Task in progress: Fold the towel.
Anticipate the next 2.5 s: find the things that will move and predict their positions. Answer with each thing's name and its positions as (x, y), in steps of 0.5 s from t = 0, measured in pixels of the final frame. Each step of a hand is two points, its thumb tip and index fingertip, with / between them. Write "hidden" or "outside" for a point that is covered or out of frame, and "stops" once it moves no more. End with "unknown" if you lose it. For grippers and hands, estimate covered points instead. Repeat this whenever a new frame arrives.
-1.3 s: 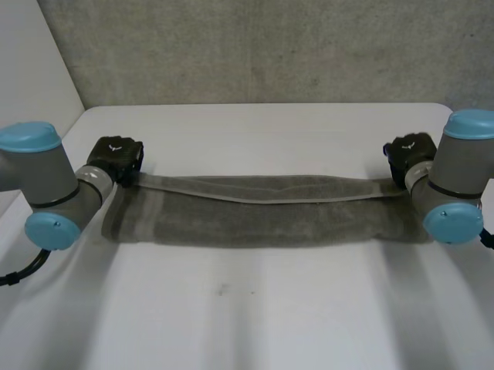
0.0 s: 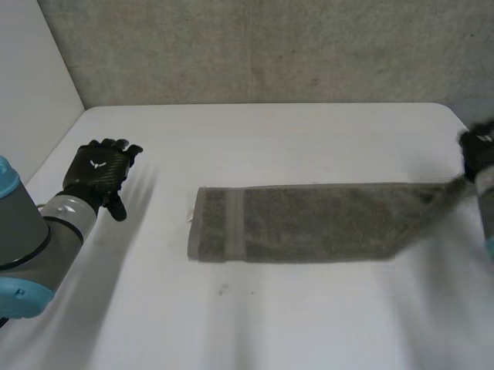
gray towel: (320, 221) (272, 219) (259, 223) (254, 224) (241, 229) (228, 233)
left hand: (120, 217)/(141, 150) (128, 214)/(149, 146) (168, 224)/(190, 156) (201, 239)/(220, 172) (183, 227)/(198, 156) (165, 215)/(175, 140)
right hand: (470, 178)/(465, 166) (274, 205)/(250, 171) (296, 242)/(268, 198) (332, 244)/(321, 212) (289, 227)/(272, 174) (245, 210)/(222, 136)

